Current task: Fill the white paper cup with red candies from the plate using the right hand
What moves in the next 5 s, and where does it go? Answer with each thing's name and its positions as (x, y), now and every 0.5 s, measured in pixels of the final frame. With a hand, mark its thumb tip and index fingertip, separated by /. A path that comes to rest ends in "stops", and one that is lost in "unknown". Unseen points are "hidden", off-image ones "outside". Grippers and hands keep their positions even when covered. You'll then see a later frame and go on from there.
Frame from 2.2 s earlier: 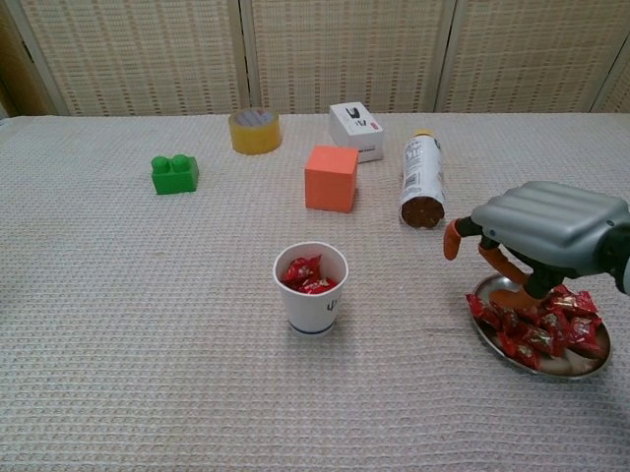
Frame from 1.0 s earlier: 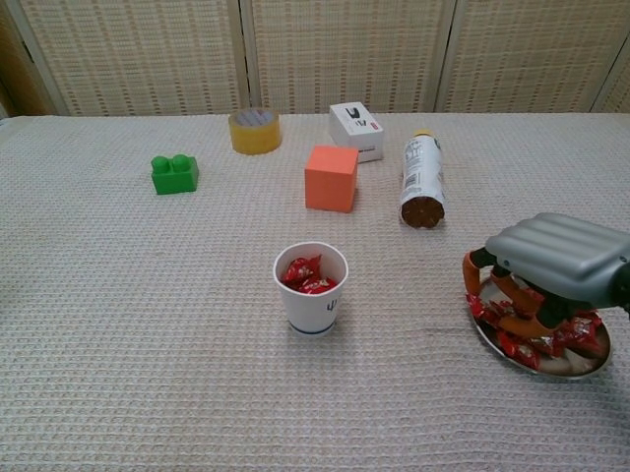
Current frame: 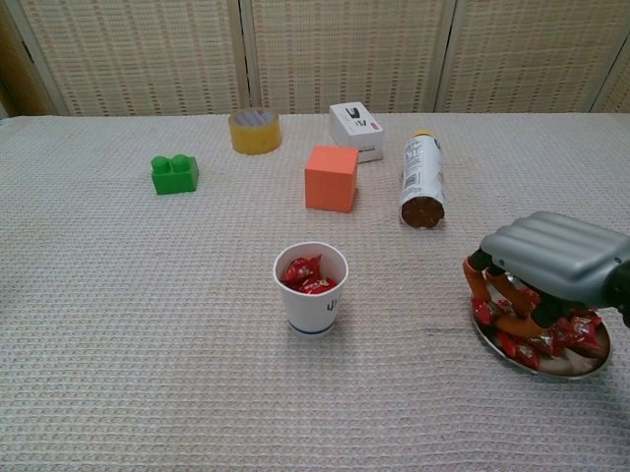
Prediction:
red wrapped candy: (487, 312) (432, 246) (331, 257) (307, 275) stops
red wrapped candy: (540, 339) (540, 339) (540, 339) (540, 339) (540, 339) (540, 339) (541, 338) (546, 338) (552, 343) (553, 336) (516, 288)
right robot hand: (497, 323)/(483, 301) (440, 258)/(431, 233) (342, 271)/(333, 245) (352, 277)/(306, 213) (507, 298)/(452, 241) (546, 324)/(502, 283) (547, 340)/(517, 314) (549, 345)/(531, 326) (559, 349)/(547, 334) (562, 342)/(552, 329) (520, 295)/(514, 284)

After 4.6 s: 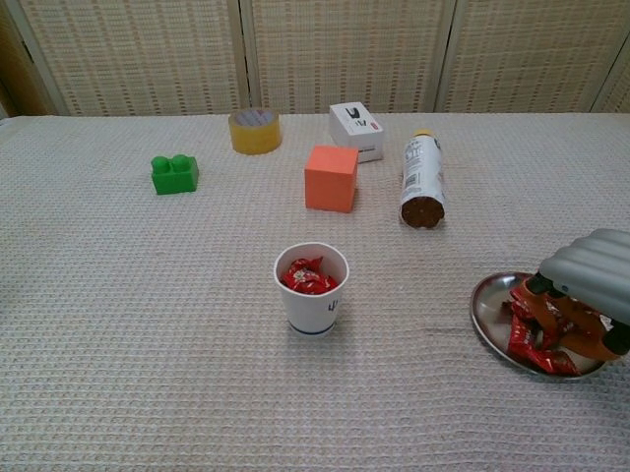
red wrapped candy: (553, 334) (507, 276) (344, 248) (321, 262) (324, 268) stops
red wrapped candy: (522, 311) (522, 311) (522, 311) hidden (522, 311) (522, 311) (522, 311) (522, 311) (528, 313) (535, 307) (501, 277)
right robot hand: (562, 340)/(552, 327) (510, 283)/(504, 273) (345, 256)/(340, 242) (320, 274)/(313, 257) (327, 265)/(285, 218) (438, 253)/(386, 191) (537, 314)/(482, 261) (540, 326)/(496, 285) (540, 332)/(511, 303) (540, 326)/(520, 302) (500, 296)/(489, 276)

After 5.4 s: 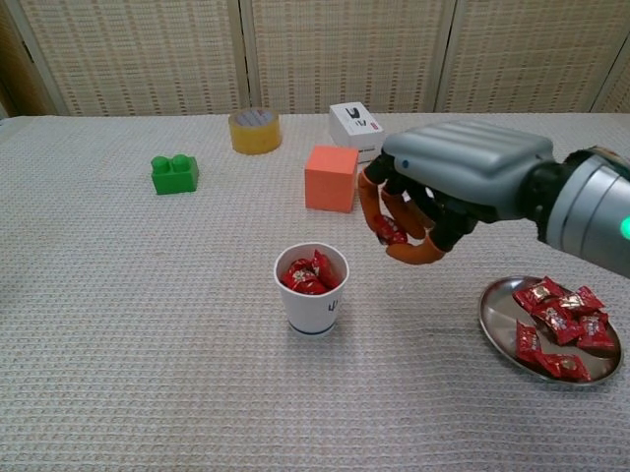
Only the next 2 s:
red wrapped candy: (390, 231) (302, 259) (304, 256) (297, 265) (297, 265)
right robot hand: (388, 251)/(377, 227) (299, 279)/(290, 255) (302, 276)/(273, 234) (326, 264)/(278, 194) (603, 112)/(628, 54)

